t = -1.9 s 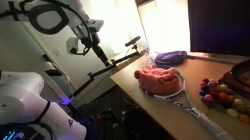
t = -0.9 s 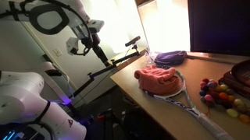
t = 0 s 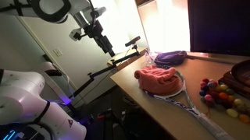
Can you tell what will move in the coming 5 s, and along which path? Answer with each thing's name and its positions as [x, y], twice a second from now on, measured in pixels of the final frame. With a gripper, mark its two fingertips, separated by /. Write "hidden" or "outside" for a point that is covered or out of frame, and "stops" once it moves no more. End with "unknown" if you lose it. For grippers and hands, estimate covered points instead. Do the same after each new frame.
gripper: [114, 55]/[108, 52] [123, 48]/[114, 51] [129, 49]/[117, 56] [131, 46]/[117, 55] [133, 45]/[120, 55] [145, 42]/[131, 51] [154, 49]/[140, 56] [155, 57]/[141, 60] [160, 56]/[145, 59] [163, 61]/[148, 62] [161, 62]/[148, 62]

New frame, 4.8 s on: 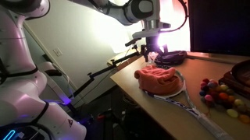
orange towel: [158, 80] [158, 80] [158, 80] [158, 80] [158, 80] [157, 80] [158, 81] [159, 81] [161, 79] [160, 73] [159, 66]
gripper: [162, 63]/[148, 62] [161, 59]/[148, 60] [161, 59]/[148, 60] [159, 62]/[146, 63] [155, 71]/[142, 71] [152, 78]/[140, 77] [153, 81]/[140, 80] [152, 81]/[146, 82] [154, 72]/[153, 72] [155, 54]/[154, 55] [150, 40]/[149, 41]

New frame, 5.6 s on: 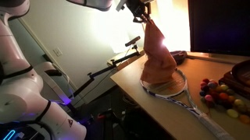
orange towel: [158, 58] [169, 45] [169, 40] [174, 47] [179, 54] [184, 62] [187, 69] stops
gripper: [152, 24]/[151, 25] [158, 7]/[157, 8] outside [168, 6]/[167, 7] [185, 15]/[184, 16] [185, 21]/[182, 25] [184, 21]/[178, 30] [184, 21]/[178, 30] [184, 20]/[175, 31] [177, 24]/[166, 36] [179, 34]/[167, 44]

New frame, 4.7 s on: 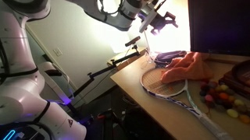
orange towel: [187, 69] [187, 69] [187, 69] [187, 69] [187, 69] [187, 69] [187, 69] [187, 69] [188, 69] [190, 68] [191, 62]
gripper: [177, 27]/[166, 38] [178, 38]/[166, 47] [176, 48]/[163, 55] [173, 60]/[160, 64] [173, 66]/[159, 69] [178, 66]/[164, 70] [182, 63]/[168, 68] [182, 66]/[168, 71] [186, 66]/[171, 71] [185, 66]/[177, 69] [185, 59]/[183, 59]

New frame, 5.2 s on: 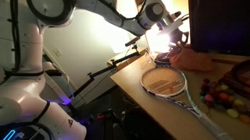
orange towel: [191, 59] [190, 48] [189, 37] [193, 55] [196, 66] stops
gripper: [187, 51]/[185, 52] [187, 33]/[185, 34] [184, 22]/[183, 24] [189, 21]/[185, 25] [193, 15]/[185, 24] [185, 22]/[174, 33] [183, 36]/[170, 44] [182, 50]/[169, 56] [174, 46]/[162, 54] [169, 51]/[157, 58] [180, 60]/[166, 66]

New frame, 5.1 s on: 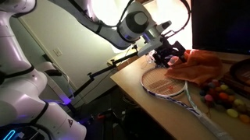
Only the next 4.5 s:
gripper: [184, 62]/[169, 67] [196, 70]/[178, 71] [206, 80]/[187, 77] [218, 77]/[197, 74] [217, 68]/[198, 67] [218, 68]/[198, 67] [214, 73]/[196, 70] [216, 91]/[197, 84] [220, 105]/[200, 95] [220, 105]/[202, 97]

